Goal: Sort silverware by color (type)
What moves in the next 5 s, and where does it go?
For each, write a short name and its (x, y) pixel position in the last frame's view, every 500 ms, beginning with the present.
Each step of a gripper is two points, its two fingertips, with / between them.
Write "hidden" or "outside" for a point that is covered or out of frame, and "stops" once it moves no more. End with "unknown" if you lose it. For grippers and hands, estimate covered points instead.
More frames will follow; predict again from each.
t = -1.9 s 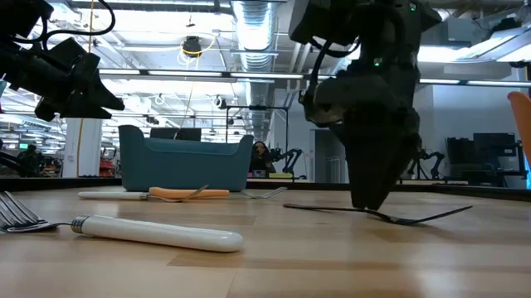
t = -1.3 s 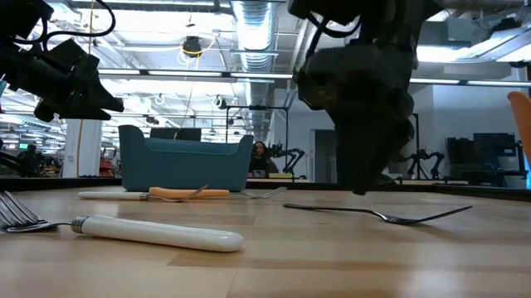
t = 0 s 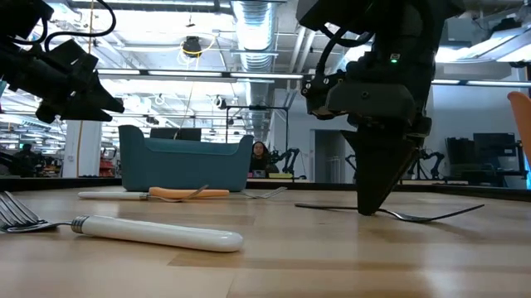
all-metal silver fork: (392, 213) (387, 211) (372, 171) (359, 119) (359, 89) (385, 86) (422, 77) (470, 59) (499, 48) hidden hidden
right gripper: (365, 214)/(368, 212) (368, 214)/(370, 212) (356, 171)/(363, 172) (347, 121)/(351, 120) (348, 90)/(352, 89) (377, 88)/(381, 86) (415, 79)/(419, 78) (481, 58)/(484, 57) (520, 46)/(524, 44) outside outside

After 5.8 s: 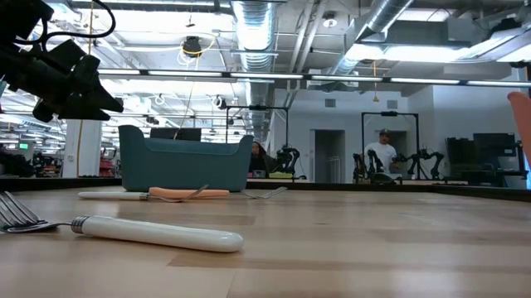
right gripper: outside outside outside outside outside outside (388, 51)/(393, 65) (324, 45)/(330, 59) (252, 75)/(258, 85) (234, 123)/(239, 129) (225, 163)/(228, 167)

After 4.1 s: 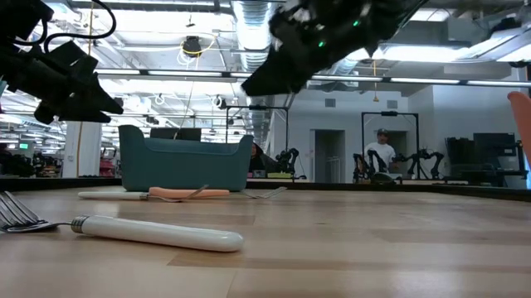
orange-handled fork: (212, 194) (212, 194) (212, 194) (212, 194) (212, 194) (213, 193) (215, 192) (195, 163) (185, 136) (183, 110) (187, 95)
right gripper: (242, 86)/(248, 94) (232, 132)/(237, 137) (224, 165)/(227, 168) (221, 178)/(224, 179) (226, 197)/(230, 194) (227, 197)/(229, 194) (227, 196)/(228, 194) (212, 167)/(214, 165) (204, 138)/(206, 137) (202, 113)/(204, 112) (201, 99)/(204, 98)

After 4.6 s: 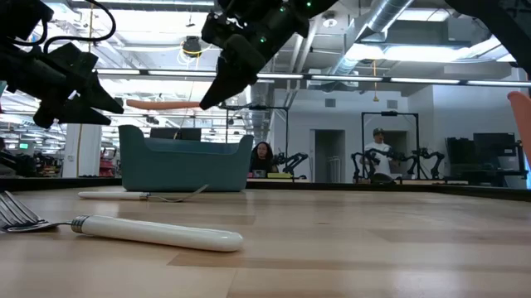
orange-handled fork: (183, 104) (188, 93) (194, 82) (199, 73) (200, 76) (201, 78) (196, 92) (187, 113) (188, 132) (191, 151) (191, 150)
right gripper: (202, 108)/(204, 107) (201, 96)/(204, 96) (201, 85)/(204, 85) (201, 77)/(204, 77) (202, 81)/(205, 81) (204, 85)/(206, 85) (199, 98)/(202, 98) (192, 117)/(194, 118) (190, 136)/(193, 137) (190, 155)/(193, 155) (190, 155)/(193, 155)

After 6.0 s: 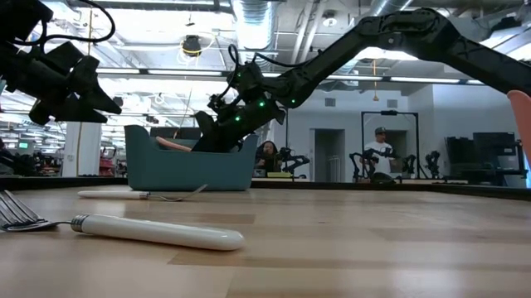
right gripper: (189, 154)/(192, 154) (189, 154)/(192, 154) (188, 154)/(193, 154) (185, 155)/(194, 155) (184, 154)/(194, 154) (182, 152)/(193, 154) (175, 142)/(187, 146) (186, 122)/(196, 127) (223, 87)/(230, 93) (278, 58)/(283, 62) (336, 32)/(340, 33)

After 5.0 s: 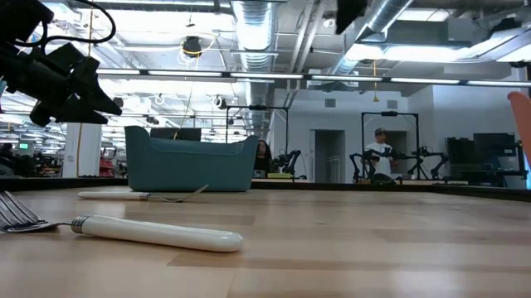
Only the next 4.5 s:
right gripper: (336, 32)/(340, 33) (366, 48)/(366, 51) (326, 74)/(327, 85) (275, 114)/(281, 124) (247, 130)/(257, 140) (242, 132)/(253, 142) (238, 132)/(251, 142) (218, 134)/(233, 142) (204, 137)/(218, 144) (198, 132)/(209, 135)

